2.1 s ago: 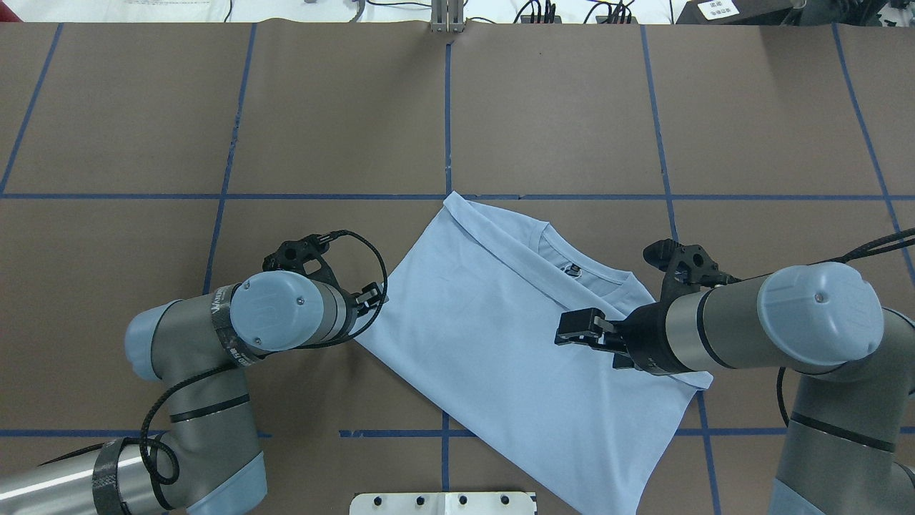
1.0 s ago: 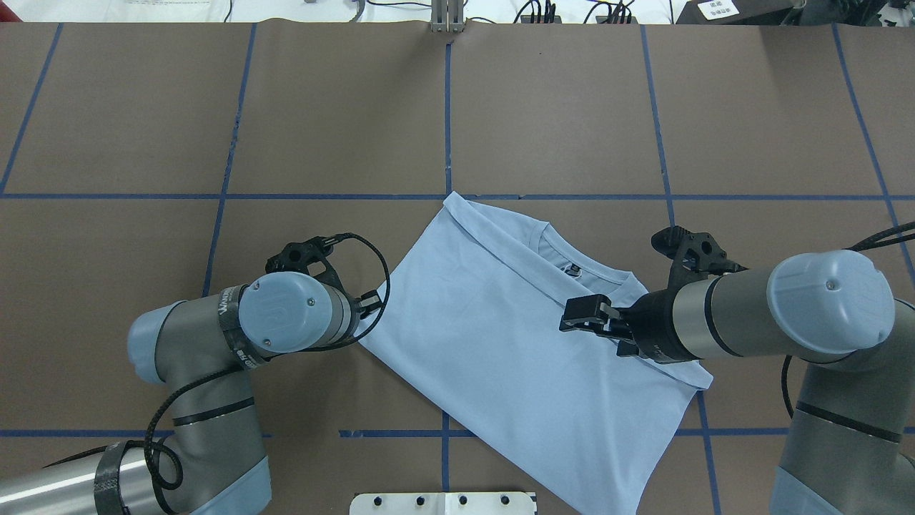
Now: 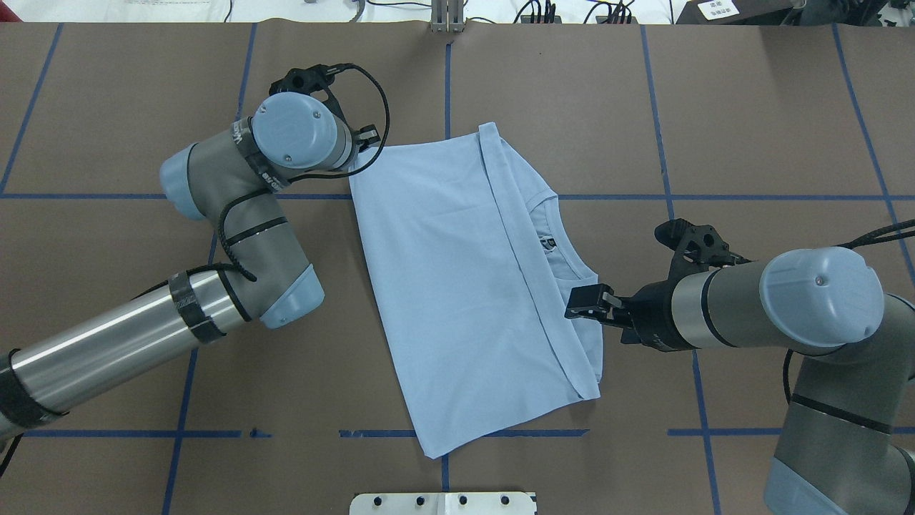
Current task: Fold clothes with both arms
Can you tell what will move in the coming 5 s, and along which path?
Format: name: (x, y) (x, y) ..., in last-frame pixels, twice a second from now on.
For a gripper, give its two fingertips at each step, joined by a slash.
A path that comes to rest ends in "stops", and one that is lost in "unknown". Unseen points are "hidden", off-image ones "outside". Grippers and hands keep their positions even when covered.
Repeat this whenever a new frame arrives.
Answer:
light blue t-shirt: (472, 285) (462, 258) stops
robot's left gripper: (351, 154)/(352, 154) (375, 109)/(376, 108) (385, 100)/(387, 99) (359, 88)/(394, 83) (338, 99)/(387, 97) (314, 107)/(367, 108) (313, 110)/(366, 111) (317, 115)/(369, 116) (316, 120)/(367, 121) stops
robot's right gripper: (569, 312)/(620, 334) (571, 308)/(622, 331) (564, 302)/(615, 325) (563, 299)/(616, 318) (528, 295)/(585, 304) (511, 319)/(566, 319) (504, 352)/(558, 348) (512, 363)/(566, 356) (520, 363)/(574, 355) (527, 355)/(581, 348) (541, 345)/(595, 338)

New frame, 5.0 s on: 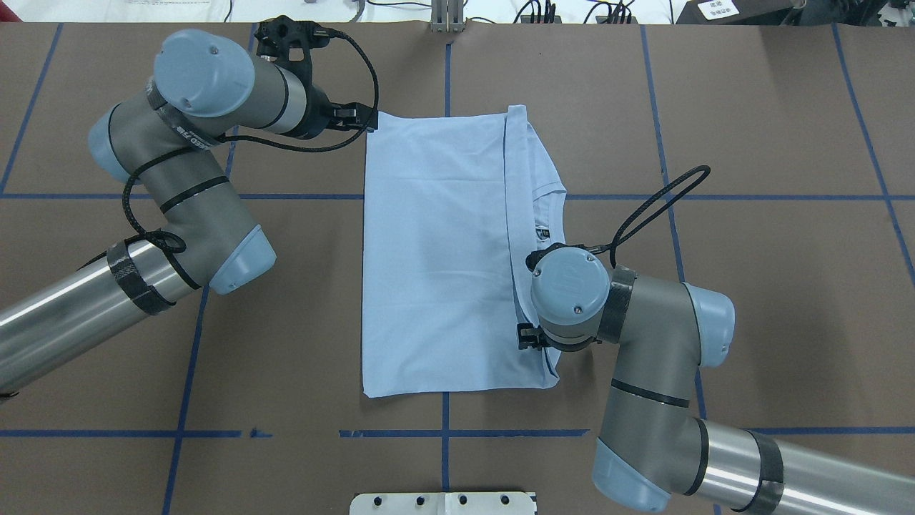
robot's right gripper: (543, 344)/(597, 337) (584, 339)/(639, 331) (585, 309)/(641, 301) (543, 257)/(597, 249) (522, 228)/(571, 220) (523, 224)/(572, 217) (528, 226)/(577, 219) (531, 224)/(580, 217) (539, 217)/(589, 211) (554, 212)/(603, 205) (547, 204)/(597, 197)

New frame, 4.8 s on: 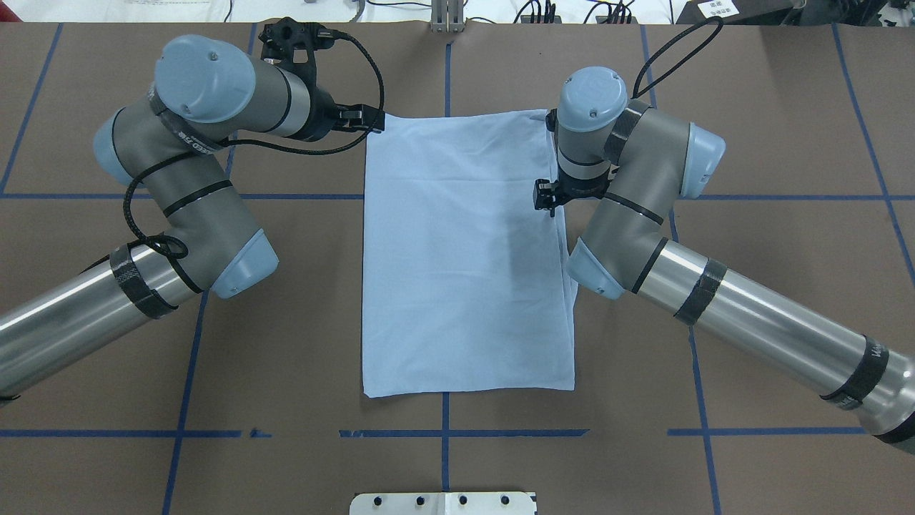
robot's left gripper: (328, 124)/(379, 125) (334, 161)/(384, 153) (346, 262)/(395, 240) (356, 353)/(401, 322) (345, 400)/(390, 366) (346, 408)/(390, 374) (351, 407)/(390, 378) (355, 404)/(391, 377) (360, 401)/(393, 376) (375, 389)/(378, 387) (378, 386)/(379, 386)
robot's right gripper: (552, 209)/(601, 202) (553, 202)/(604, 195) (574, 222)/(630, 223) (584, 258)/(642, 264) (578, 279)/(637, 286) (577, 283)/(636, 289) (578, 284)/(637, 289) (580, 284)/(639, 290) (581, 284)/(639, 290) (581, 284)/(639, 290) (576, 290)/(635, 297)

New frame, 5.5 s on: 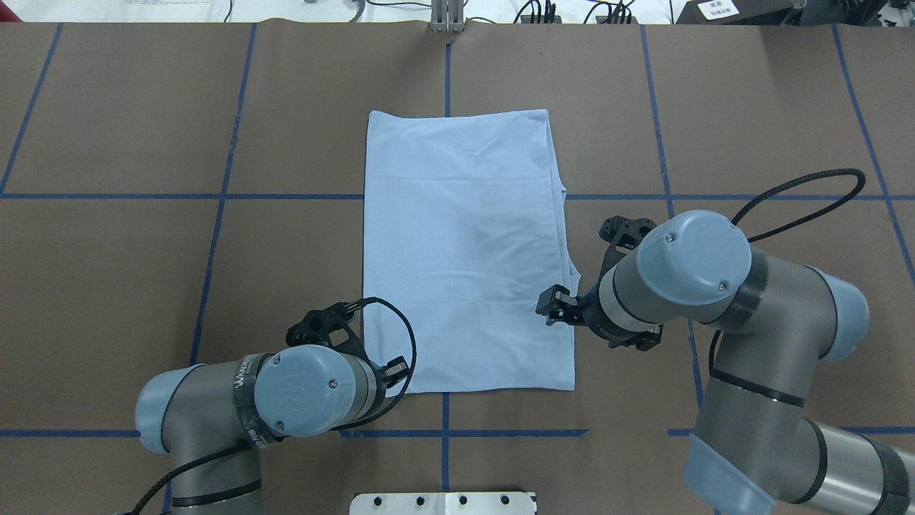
robot's right gripper: (552, 320)/(609, 340) (540, 353)/(591, 384) (540, 356)/(589, 387) (543, 353)/(594, 379) (540, 348)/(592, 369) (535, 342)/(586, 362) (528, 341)/(579, 360) (530, 341)/(580, 361) (532, 342)/(582, 362) (533, 344)/(583, 363) (539, 348)/(575, 361)

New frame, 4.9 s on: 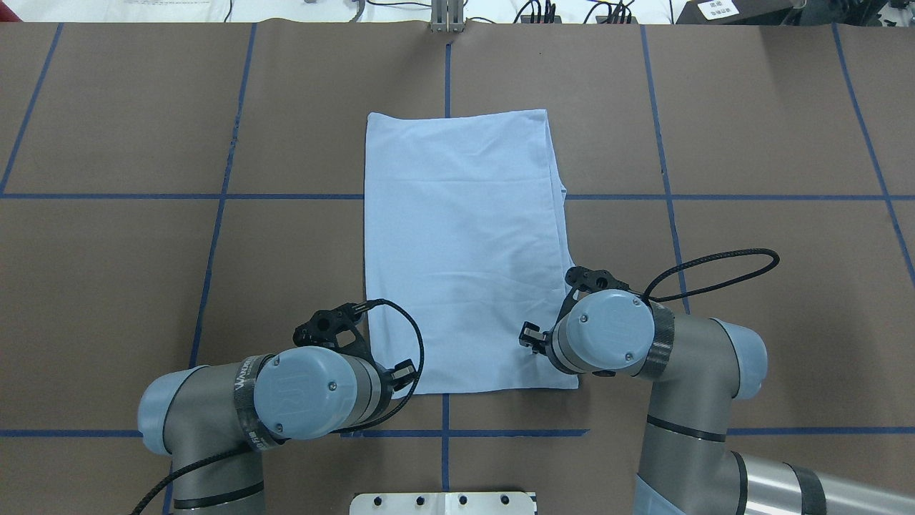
light blue t-shirt: (467, 255) (468, 255) (470, 257) (469, 257) (468, 265) (455, 336) (458, 308) (462, 280) (465, 267) (466, 252) (464, 231)
robot's left gripper: (388, 387)/(389, 387) (388, 387)/(389, 387) (389, 387)/(390, 387) (388, 387)/(389, 386) (390, 414)/(391, 413) (368, 481)/(369, 480) (373, 411)/(374, 411) (377, 300)/(378, 300) (379, 280)/(380, 279) (383, 242)/(383, 242) (360, 165)/(364, 163)
robot's right gripper: (537, 346)/(578, 362) (541, 348)/(572, 361) (553, 346)/(555, 347) (547, 340)/(548, 341) (531, 363)/(533, 364) (531, 418)/(533, 419) (535, 377)/(536, 377) (525, 298)/(526, 299) (532, 255)/(533, 255) (520, 219)/(521, 220) (517, 157)/(537, 171)

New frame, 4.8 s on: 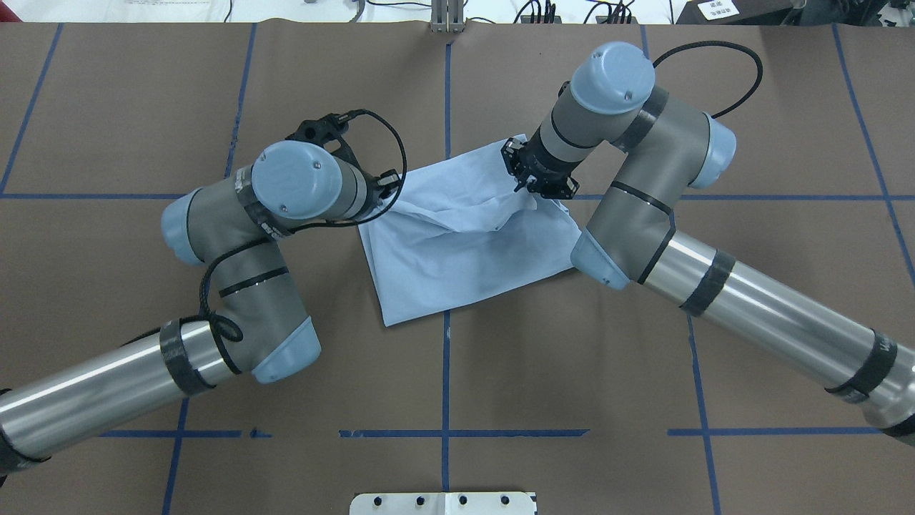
robot's left gripper: (377, 202)/(378, 202) (339, 153)/(365, 141) (316, 146)/(365, 131) (245, 112)/(297, 106) (105, 54)/(160, 62) outside outside outside outside outside outside
robot's right gripper: (520, 190)/(524, 194) (511, 128)/(546, 154) (506, 119)/(547, 150) (521, 127)/(567, 149) (660, 78)/(713, 84) (867, 90)/outside outside outside outside outside outside

